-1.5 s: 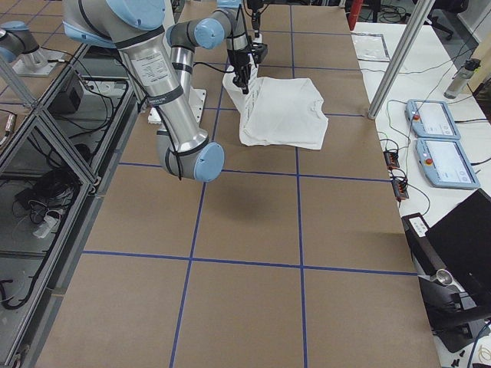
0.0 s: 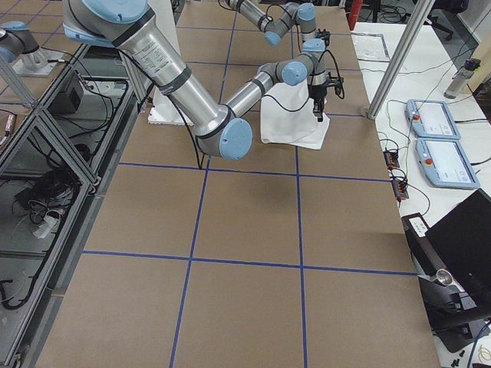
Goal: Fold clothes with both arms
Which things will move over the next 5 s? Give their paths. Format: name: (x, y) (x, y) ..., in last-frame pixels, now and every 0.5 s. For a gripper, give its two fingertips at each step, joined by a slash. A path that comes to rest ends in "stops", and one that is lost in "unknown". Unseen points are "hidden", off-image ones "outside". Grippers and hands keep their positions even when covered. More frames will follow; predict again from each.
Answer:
white T-shirt: (294, 112) (294, 113) (294, 113) (294, 113) (294, 113) (294, 113) (293, 110) (291, 99) (294, 90) (302, 86) (302, 86)
robot's left gripper: (313, 69)/(313, 69) (314, 70)/(314, 71) (305, 61)/(302, 68) (283, 65)/(280, 71) (271, 74)/(269, 80) (270, 77)/(269, 81) (269, 78)/(269, 79) (272, 66)/(272, 66) (301, 54)/(301, 54) (320, 53)/(319, 54) (320, 46)/(318, 55)
robot's right gripper: (320, 121)/(320, 121) (322, 126)/(322, 126) (324, 122)/(322, 131) (324, 121)/(322, 133) (323, 120)/(322, 132) (323, 120)/(322, 132) (323, 119)/(322, 131) (321, 118)/(321, 130) (315, 112)/(314, 125) (308, 106)/(305, 119) (292, 101)/(284, 112)

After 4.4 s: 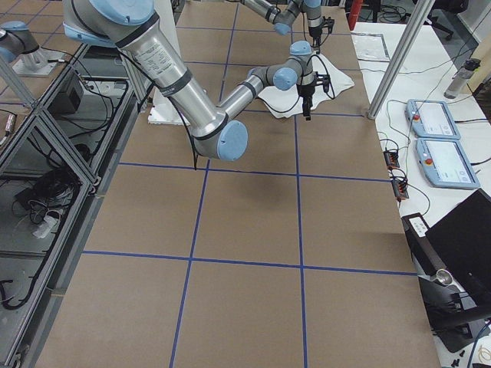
white T-shirt: (302, 86) (302, 86) (302, 86) (302, 86) (302, 86) (301, 87) (299, 92) (297, 96) (293, 97) (289, 96) (288, 96)
robot's left gripper: (318, 53)/(317, 54) (321, 47)/(319, 55) (318, 47)/(316, 56) (318, 46)/(316, 55) (318, 46)/(315, 55) (317, 46)/(315, 55) (317, 46)/(315, 55) (311, 48)/(310, 55) (281, 61)/(281, 66) (250, 72)/(252, 77) (236, 81)/(240, 86)
robot's right gripper: (310, 108)/(309, 120) (296, 101)/(290, 113) (283, 103)/(275, 114) (280, 106)/(273, 116) (278, 108)/(272, 115) (276, 110)/(275, 112) (279, 112)/(279, 112) (280, 123)/(280, 124) (264, 116)/(263, 117) (249, 109)/(249, 109) (248, 108)/(248, 109)

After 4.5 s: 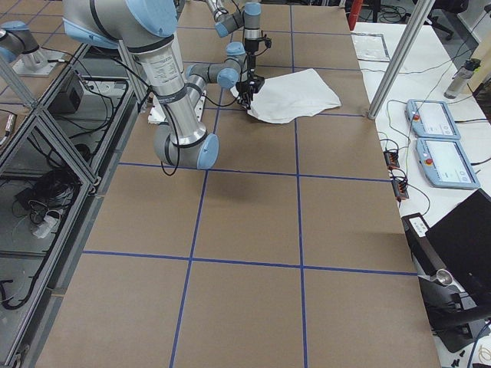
white T-shirt: (288, 96) (288, 96) (288, 96) (281, 99) (273, 103) (263, 106) (254, 107) (258, 107) (263, 108) (265, 108) (266, 109)
robot's left gripper: (250, 72)/(252, 77) (236, 82)/(240, 86) (230, 86)/(234, 90) (231, 89)/(231, 89) (228, 84)/(228, 84) (215, 65)/(215, 66) (221, 60)/(221, 60) (250, 64)/(251, 64) (270, 75)/(270, 75) (281, 86)/(282, 86) (284, 79)/(285, 84)
robot's right gripper: (249, 109)/(249, 109) (248, 108)/(248, 109) (248, 109)/(248, 109) (248, 109)/(248, 110) (240, 102)/(239, 103) (219, 87)/(218, 88) (224, 88)/(224, 89) (248, 90)/(248, 90) (271, 98)/(271, 99) (284, 110)/(284, 111) (289, 109)/(286, 115)

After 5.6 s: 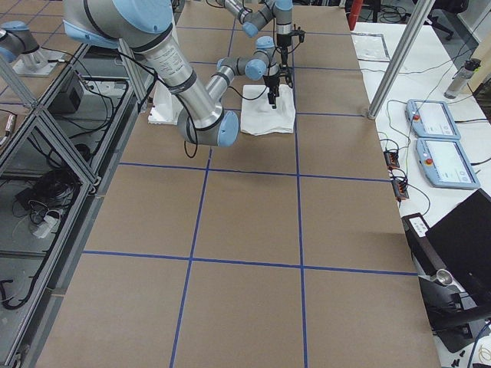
robot's left gripper: (284, 65)/(284, 72) (284, 65)/(284, 71) (284, 64)/(284, 71) (284, 64)/(284, 71) (275, 74)/(275, 82) (272, 81)/(272, 90) (280, 82)/(282, 92) (300, 77)/(304, 86) (306, 61)/(307, 70) (303, 29)/(299, 38) (294, 2)/(289, 10)
robot's right gripper: (278, 98)/(275, 109) (270, 101)/(269, 111) (292, 104)/(290, 114) (318, 115)/(316, 123) (322, 111)/(325, 121) (318, 113)/(322, 125) (318, 113)/(322, 125) (317, 115)/(321, 127) (316, 119)/(320, 133) (323, 145)/(331, 161) (314, 183)/(326, 203)

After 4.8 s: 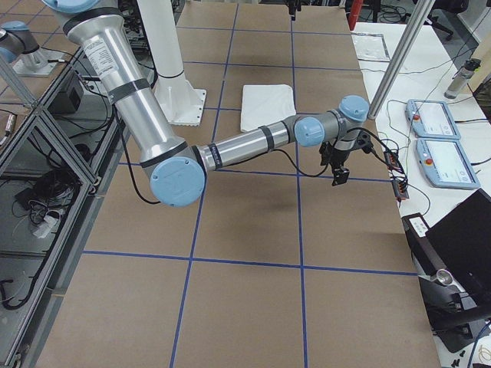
robot's left gripper: (299, 13)/(294, 22) outside/(281, 2) outside outside outside stops
robot's right gripper: (323, 165)/(334, 183) (292, 208)/(301, 231) (256, 226)/(261, 252) (253, 227)/(257, 254) (253, 227)/(257, 253) stops

